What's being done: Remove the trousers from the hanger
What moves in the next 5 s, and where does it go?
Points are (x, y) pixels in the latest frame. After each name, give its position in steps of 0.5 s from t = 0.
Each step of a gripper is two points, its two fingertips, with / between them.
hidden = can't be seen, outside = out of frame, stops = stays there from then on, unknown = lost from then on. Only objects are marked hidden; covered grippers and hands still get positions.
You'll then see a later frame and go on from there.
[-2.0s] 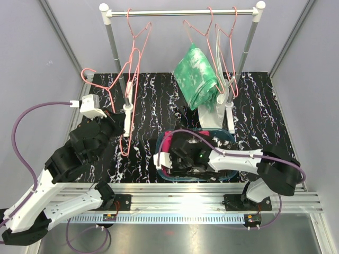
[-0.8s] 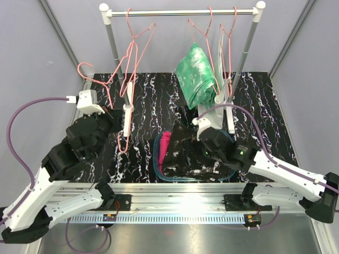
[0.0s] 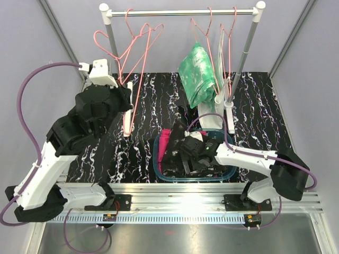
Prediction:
pink wire hanger: (208, 50) (207, 50) (207, 50) (207, 50) (206, 50) (207, 50) (206, 50) (207, 50) (205, 49) (204, 48) (207, 42)
pink wire hanger: (126, 74) (136, 71) (137, 51) (139, 44) (144, 50) (142, 52) (149, 51) stops
robot's left gripper: (129, 90)/(129, 90) (139, 86)/(139, 86) (146, 67)/(146, 67) (150, 54)/(150, 54) (151, 62)/(151, 62) (134, 59)/(155, 59) (120, 70)/(143, 72) (99, 102)/(120, 104) (103, 113)/(125, 115) (109, 114)/(130, 116) (113, 114)/(134, 117)
robot's right gripper: (189, 170)/(206, 164) (200, 147)/(218, 142) (213, 148)/(227, 140) (203, 152)/(217, 143) (201, 150)/(217, 142) (206, 118)/(227, 114) (204, 77)/(226, 75) (205, 68)/(216, 66) (205, 65)/(206, 65) (205, 62)/(205, 62) (209, 47)/(209, 47)

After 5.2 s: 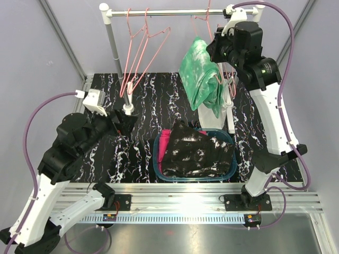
green tie-dye trousers: (201, 76) (200, 93) (204, 103) (207, 112) (201, 111) (196, 109) (188, 114) (168, 103) (153, 113) (152, 135) (149, 141)
pink wire hanger: (209, 39) (209, 55) (211, 67) (212, 80) (208, 81) (206, 83) (198, 98) (200, 108) (218, 105) (239, 99) (245, 102)
robot's left gripper: (118, 112)/(137, 116) (137, 106)/(155, 114) (175, 112)/(195, 127) (197, 119)/(219, 134) (202, 116)/(210, 120) (202, 113)/(202, 114) (180, 101)/(180, 101) (159, 84)/(160, 85) (136, 90)/(136, 91) (151, 126)/(152, 127) (139, 127)/(139, 128)
robot's right gripper: (209, 48)/(209, 48) (212, 66)/(212, 66) (213, 89)/(213, 89) (213, 94)/(213, 94) (209, 94)/(209, 94) (208, 94)/(208, 94) (207, 106)/(207, 106) (205, 120)/(205, 120) (222, 116)/(222, 116) (252, 113)/(252, 113) (255, 116)/(255, 116)

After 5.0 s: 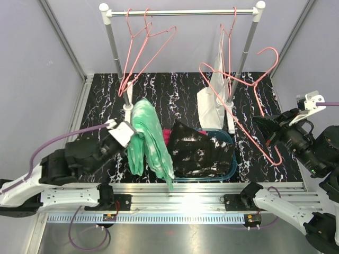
green tie-dye trousers: (148, 142) (163, 143) (174, 146) (183, 152) (193, 161) (197, 162) (197, 163) (197, 161) (197, 160) stops
pink wire hanger: (246, 102) (246, 104) (249, 107) (253, 111) (256, 113) (258, 115) (266, 108) (255, 107) (252, 108) stops
robot's left gripper: (136, 126)/(137, 127) (156, 129)/(156, 130) (190, 140)/(190, 141) (209, 155)/(210, 156) (221, 165)/(221, 166) (224, 154)/(225, 176) (198, 144)/(215, 158) (183, 147)/(201, 153) (185, 146)/(201, 155) (185, 138)/(203, 145) (188, 159)/(204, 166)
robot's right gripper: (255, 116)/(255, 116) (252, 118)/(252, 118) (259, 122)/(259, 122) (263, 125)/(263, 125) (266, 127)/(266, 127) (267, 130)/(267, 130) (276, 123)/(276, 123) (265, 119)/(265, 119) (260, 123)/(260, 123) stops

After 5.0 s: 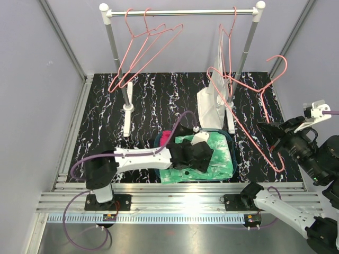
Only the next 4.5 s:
pink wire hanger: (251, 107) (249, 99) (234, 79) (213, 58) (198, 48) (190, 53) stops
robot's left gripper: (188, 159)/(204, 166) (188, 158)/(205, 165) (173, 148)/(193, 156) (123, 127)/(144, 124) (98, 127)/(120, 121) (87, 130)/(108, 123) (86, 127)/(108, 121) (76, 125)/(99, 119) (73, 139)/(97, 134) (77, 140)/(99, 135)
robot's right gripper: (259, 122)/(259, 122) (258, 117)/(258, 117) (239, 92)/(239, 92) (219, 62)/(219, 62) (197, 54)/(197, 54) (193, 62)/(193, 62) (187, 66)/(201, 63) (231, 91)/(256, 88) (260, 128)/(286, 127) (254, 135)/(279, 134)

